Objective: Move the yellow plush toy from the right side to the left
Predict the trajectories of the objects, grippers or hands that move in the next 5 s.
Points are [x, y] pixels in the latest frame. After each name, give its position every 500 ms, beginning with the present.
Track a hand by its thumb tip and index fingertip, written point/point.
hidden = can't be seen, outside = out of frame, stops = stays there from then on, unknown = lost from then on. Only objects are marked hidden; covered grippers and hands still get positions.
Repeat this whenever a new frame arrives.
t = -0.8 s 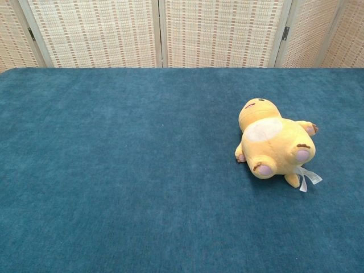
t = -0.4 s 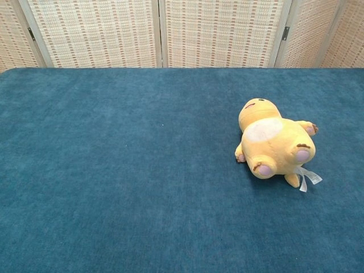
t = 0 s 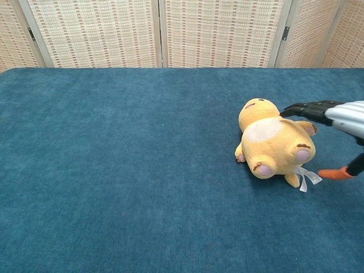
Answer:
yellow plush toy: [274, 141] [259, 136] [193, 152] [132, 171] [134, 173] [134, 173] [134, 173] [133, 174] [62, 166] [2, 166] [0, 175]
right robot hand: [319, 173]/[280, 114] [278, 151]/[252, 111] [207, 166]/[179, 123] [151, 192]/[113, 133] [286, 180]/[243, 95] outside outside outside outside outside outside
left robot hand: outside outside outside outside outside [40, 213]/[93, 131] [156, 224]/[209, 151] [147, 212]/[189, 153] [82, 188]/[102, 152] [17, 176]/[22, 158] [0, 196]/[42, 153]

